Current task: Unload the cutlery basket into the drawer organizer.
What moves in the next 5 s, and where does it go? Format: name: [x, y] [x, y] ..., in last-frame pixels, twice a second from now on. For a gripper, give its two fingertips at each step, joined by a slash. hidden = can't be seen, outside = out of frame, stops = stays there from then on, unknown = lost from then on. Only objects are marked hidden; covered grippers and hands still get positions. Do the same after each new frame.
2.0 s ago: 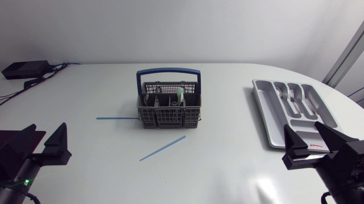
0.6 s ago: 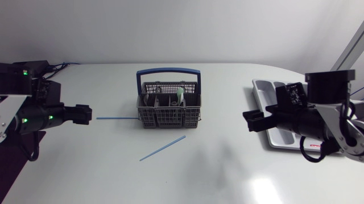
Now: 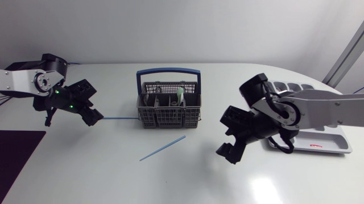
blue chopstick: [118, 118] [118, 118] [118, 118] [118, 118] [116, 118] [115, 118] [115, 118] [113, 125] [107, 129] [101, 130] [95, 132]
robot's left gripper: [93, 104]/[104, 117] [98, 107]/[99, 119] [104, 116]/[103, 120] [102, 122]/[102, 123] [102, 116]/[102, 116] [103, 107]/[102, 107] [108, 114]/[108, 115] [103, 119]/[103, 119] [92, 131]/[92, 131] [79, 133]/[79, 134] [72, 138]/[72, 139]
robot's right gripper: [217, 155]/[227, 136] [196, 165]/[201, 142] [189, 162]/[193, 139] [189, 161]/[193, 139] [190, 161]/[193, 138] [191, 162]/[194, 139] [192, 160]/[195, 138] [192, 160]/[195, 138] [180, 156]/[180, 133] [171, 153]/[172, 131] [174, 158]/[173, 139]

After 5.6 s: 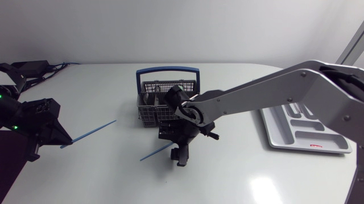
blue chopstick: [88, 134] [85, 139] [84, 143] [82, 146] [84, 148] [82, 142] [82, 139] [84, 137] [86, 135] [95, 130] [118, 120]
blue chopstick: [163, 148] [163, 148] [163, 148] [163, 148] [167, 152] [168, 152] [168, 152] [184, 162] [199, 172] [219, 169] [243, 146]
robot's left gripper: [72, 142]/[72, 143] [70, 148]/[70, 149] [69, 152]/[69, 153] [68, 155]/[68, 156] [69, 157]/[68, 158] [69, 153]/[68, 154] [68, 150]/[68, 151] [67, 148]/[67, 149] [69, 145]/[69, 146] [71, 148]/[71, 149] [81, 141]/[81, 142]
robot's right gripper: [174, 160]/[174, 143] [166, 154]/[171, 138] [167, 162]/[173, 145] [167, 162]/[173, 147] [171, 172]/[177, 156] [188, 167]/[193, 150] [189, 165]/[190, 159] [195, 176]/[195, 174] [224, 198]/[224, 195] [243, 188]/[244, 186] [276, 164]/[278, 163]

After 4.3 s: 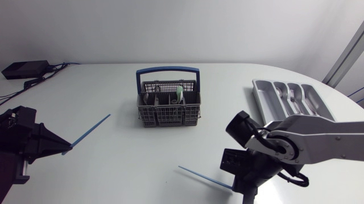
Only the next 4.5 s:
blue chopstick: [86, 134] [109, 124] [132, 114] [151, 105] [161, 105] [185, 92] [206, 76] [216, 68] [222, 65] [229, 63]
blue chopstick: [209, 178] [233, 155] [258, 131] [272, 117] [274, 122] stops
robot's left gripper: [72, 147]/[72, 148] [73, 148]/[73, 149] [106, 127]/[106, 128] [138, 123]/[139, 123] [144, 124]/[145, 125] [169, 109]/[169, 109] [198, 100]/[198, 100] [210, 87]/[210, 87] [213, 85]/[214, 85] [211, 83]/[212, 84]
robot's right gripper: [235, 192]/[235, 190] [264, 175]/[265, 174] [290, 141]/[292, 140] [283, 132]/[285, 132] [281, 132]/[284, 132] [266, 111]/[279, 112] [229, 91]/[241, 91] [212, 76]/[221, 77] [209, 76]/[211, 77] [210, 76]/[210, 76]

